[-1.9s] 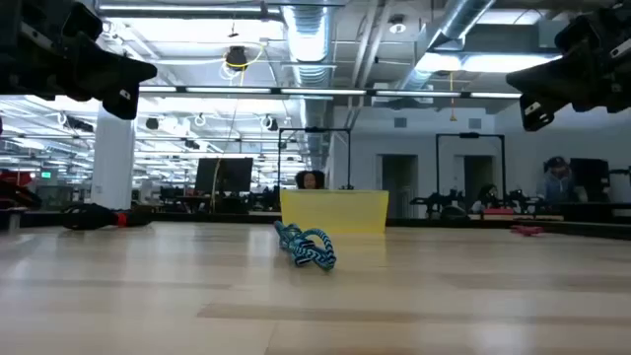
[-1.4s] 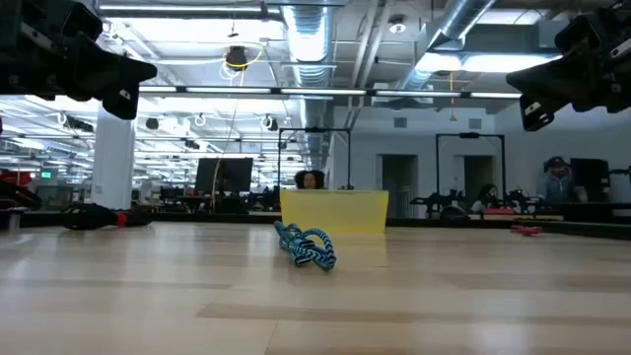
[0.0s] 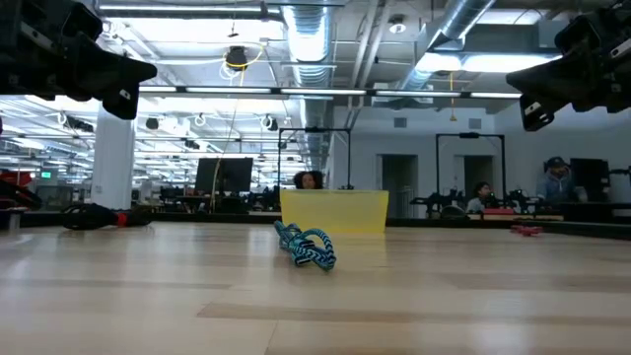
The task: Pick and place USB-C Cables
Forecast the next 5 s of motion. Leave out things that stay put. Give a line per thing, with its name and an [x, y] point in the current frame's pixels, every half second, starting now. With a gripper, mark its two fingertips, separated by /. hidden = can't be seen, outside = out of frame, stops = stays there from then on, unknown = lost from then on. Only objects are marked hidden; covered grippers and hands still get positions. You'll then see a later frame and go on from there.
robot's left gripper: [154, 75]/[154, 75] [154, 75]/[154, 75] [160, 74]/[160, 74] [167, 82]/[167, 82] [169, 84]/[169, 84] [175, 109]/[174, 107] [165, 151]/[170, 149] [140, 177]/[152, 177] [127, 204]/[139, 205] [124, 207]/[137, 208] [119, 211]/[132, 212]
robot's right gripper: [512, 81]/[509, 84] [512, 81]/[509, 84] [499, 81]/[497, 81] [498, 70]/[496, 70] [488, 75]/[487, 77] [482, 93]/[481, 99] [465, 119]/[468, 129] [440, 102]/[446, 114] [402, 109]/[411, 117] [367, 105]/[376, 111] [372, 123]/[382, 129]

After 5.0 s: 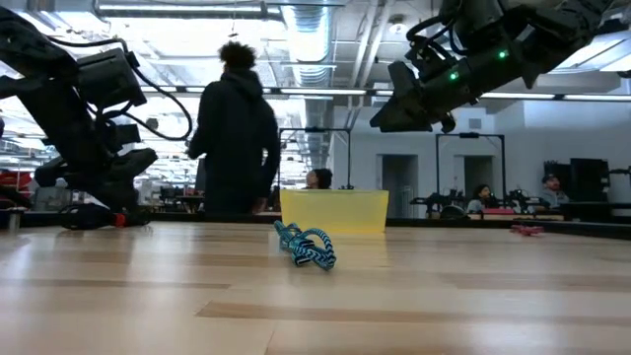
black cable bundle with red strap: [104, 217] [87, 217] [150, 172] [213, 126] [266, 136] [317, 158] [335, 184] [330, 212] [329, 218] stops
robot's left gripper: [119, 211]/[132, 212] [97, 217]/[109, 219] [121, 226]/[125, 228] [216, 142]/[218, 142] [321, 122]/[322, 124] [348, 167]/[349, 170] [337, 176]/[338, 183] [332, 163]/[336, 172] [302, 152]/[304, 154] [267, 136]/[268, 136] [246, 110]/[248, 108]
robot's right gripper: [372, 123]/[382, 129] [371, 123]/[383, 129] [376, 133]/[387, 138] [397, 88]/[406, 96] [406, 78]/[415, 85] [414, 86]/[422, 92] [413, 86]/[422, 92] [417, 97]/[427, 102] [453, 145]/[469, 148] [453, 157]/[469, 162] [392, 44]/[399, 61]

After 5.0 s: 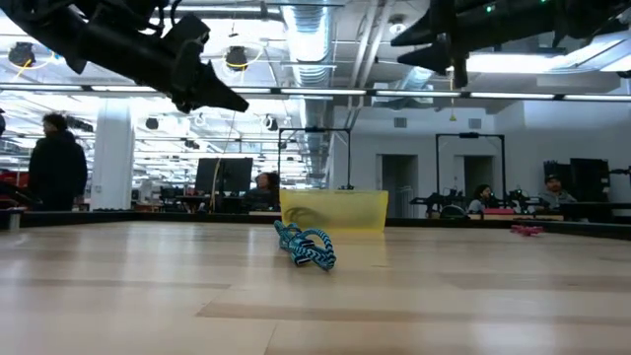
pink coiled cable: [527, 231] [527, 231] [527, 231] [527, 231] [528, 231] [524, 228] [484, 194] [394, 102] [341, 68] [324, 72] [342, 92]
robot's left gripper: [246, 110]/[248, 108] [238, 120]/[238, 119] [236, 123]/[235, 125] [248, 148]/[249, 148] [269, 143]/[270, 142] [267, 133]/[269, 131] [275, 115]/[277, 111] [298, 89]/[301, 75] [339, 74]/[341, 52] [349, 63]/[349, 58] [342, 102]/[347, 83]
robot's right gripper: [392, 44]/[399, 61] [417, 101]/[432, 110] [479, 178]/[501, 181] [513, 219]/[537, 217] [518, 221]/[536, 218] [531, 237]/[539, 234] [475, 191]/[476, 191] [389, 87]/[389, 87] [340, 65]/[340, 65] [336, 73]/[336, 73] [349, 98]/[349, 98]

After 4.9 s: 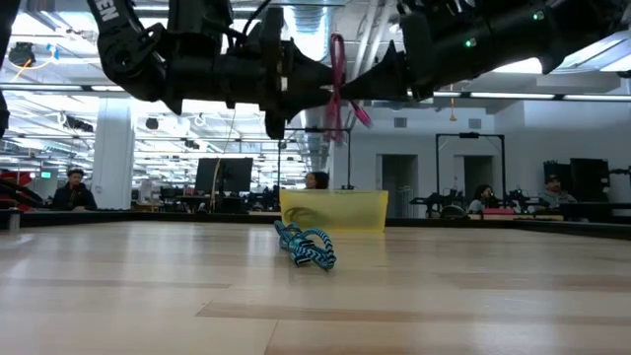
pink coiled cable: [340, 91] [350, 96] [353, 90] [352, 88] [348, 89] [323, 121] [329, 150] [354, 170] [379, 189] stops
robot's left gripper: [343, 98]/[347, 82] [344, 100]/[347, 77] [346, 96]/[351, 75] [370, 80]/[377, 61] [370, 82]/[370, 81] [329, 110]/[329, 110] [336, 162]/[336, 162] [330, 161]/[335, 166] [330, 141]/[336, 143] [296, 104]/[299, 99] [257, 101]/[259, 94]
robot's right gripper: [346, 94]/[347, 94] [357, 105]/[357, 105] [362, 98]/[362, 98] [356, 95]/[356, 95] [356, 92]/[357, 92] [366, 98]/[372, 98] [365, 96]/[371, 97] [368, 98]/[375, 98] [405, 104]/[413, 102] [424, 150]/[431, 150] [403, 190]/[411, 179]

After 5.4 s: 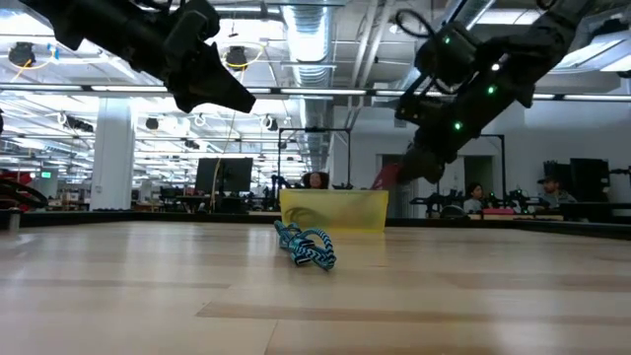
pink coiled cable: [373, 186] [345, 148] [319, 160] [327, 193] [333, 209] stops
black coiled cable: hidden hidden hidden hidden hidden hidden hidden hidden hidden [248, 105] [275, 120]
robot's left gripper: [252, 109]/[255, 104] [252, 108]/[256, 103] [252, 108]/[256, 102] [250, 111]/[253, 106] [248, 115]/[251, 109] [89, 184]/[90, 168] outside outside outside [173, 136]/[172, 139] [290, 111]/[291, 114]
robot's right gripper: [398, 178]/[399, 175] [372, 139]/[372, 139] [346, 153]/[347, 153] [367, 173]/[378, 175] [374, 151]/[383, 152] [379, 153]/[385, 153] [381, 152]/[391, 153] [383, 152]/[397, 155] [387, 156]/[401, 157] [395, 143]/[411, 142] [406, 151]/[421, 147]

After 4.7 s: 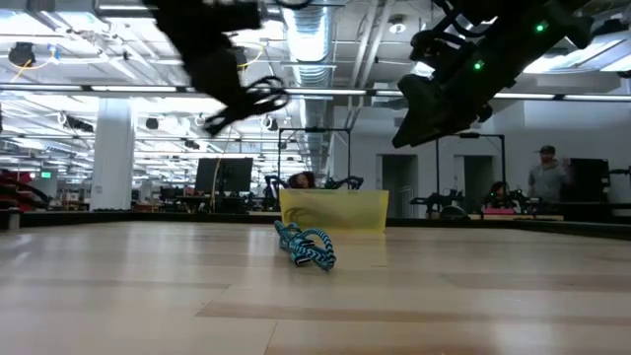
black coiled cable: [248, 105] [293, 131] [321, 156] [326, 178] [330, 201] [332, 210] stops
robot's left gripper: [246, 112]/[247, 115] [305, 110]/[307, 112] [320, 158]/[322, 161] [328, 172]/[331, 177] [321, 166]/[327, 176] [331, 164]/[333, 169] [350, 143]/[345, 146] [309, 126]/[304, 126] [301, 101]/[294, 99] [310, 82]/[302, 84] [312, 75]/[302, 75]
robot's right gripper: [396, 143]/[412, 142] [409, 153]/[424, 147] [415, 156]/[430, 149] [413, 155]/[429, 148] [414, 155]/[429, 149] [423, 156]/[438, 149] [419, 150]/[435, 145] [393, 137]/[401, 138] [392, 133]/[396, 133] [400, 149]/[403, 148] [400, 115]/[399, 117]

